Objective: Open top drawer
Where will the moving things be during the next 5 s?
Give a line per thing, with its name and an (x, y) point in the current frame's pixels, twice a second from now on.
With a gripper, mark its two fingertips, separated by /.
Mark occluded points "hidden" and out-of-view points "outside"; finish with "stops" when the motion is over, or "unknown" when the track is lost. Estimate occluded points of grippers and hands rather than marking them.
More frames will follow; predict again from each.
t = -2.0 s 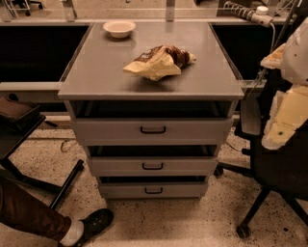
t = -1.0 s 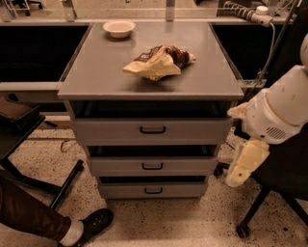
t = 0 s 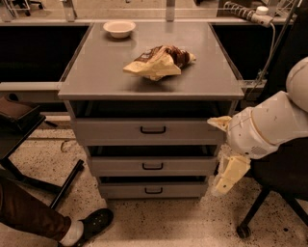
robot gripper with yellow fingers: (208, 121)/(216, 193) (197, 131)/(202, 198) (186, 141)/(187, 201) (182, 134)/(181, 191) (179, 127)/(175, 181) (176, 117)/(173, 170) (176, 110)/(174, 162) (177, 109)/(175, 158) (176, 115)/(174, 161) (175, 117)/(172, 162) (176, 120)/(174, 164)

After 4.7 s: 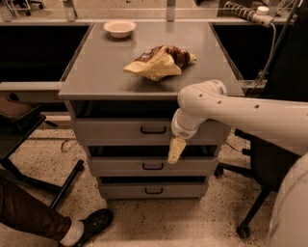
gray drawer with black handle: (152, 123) (152, 126) (152, 128) (153, 130) (153, 131) (153, 134) (153, 136) (153, 137) (153, 140) (153, 145) (153, 151)
robot gripper with yellow fingers: (174, 118)/(172, 162) (177, 121)/(175, 166) (180, 124)/(178, 169) (182, 127)/(180, 173) (182, 130)/(180, 176) (187, 134)/(186, 182) (190, 137)/(189, 185) (190, 139)/(189, 187) (192, 144)/(192, 193) (196, 151)/(197, 200) (199, 158)/(201, 208)

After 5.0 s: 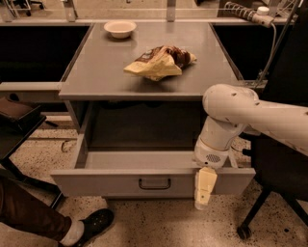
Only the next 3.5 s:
gray drawer with black handle: (153, 151) (153, 153) (153, 158) (153, 165) (154, 168) (154, 171) (154, 180) (154, 184)
robot gripper with yellow fingers: (199, 158)/(201, 208) (205, 166)/(206, 217) (211, 173)/(213, 225) (218, 183)/(221, 236) (220, 189)/(223, 244) (223, 195)/(226, 245) (230, 208)/(235, 245) (234, 218)/(239, 245)

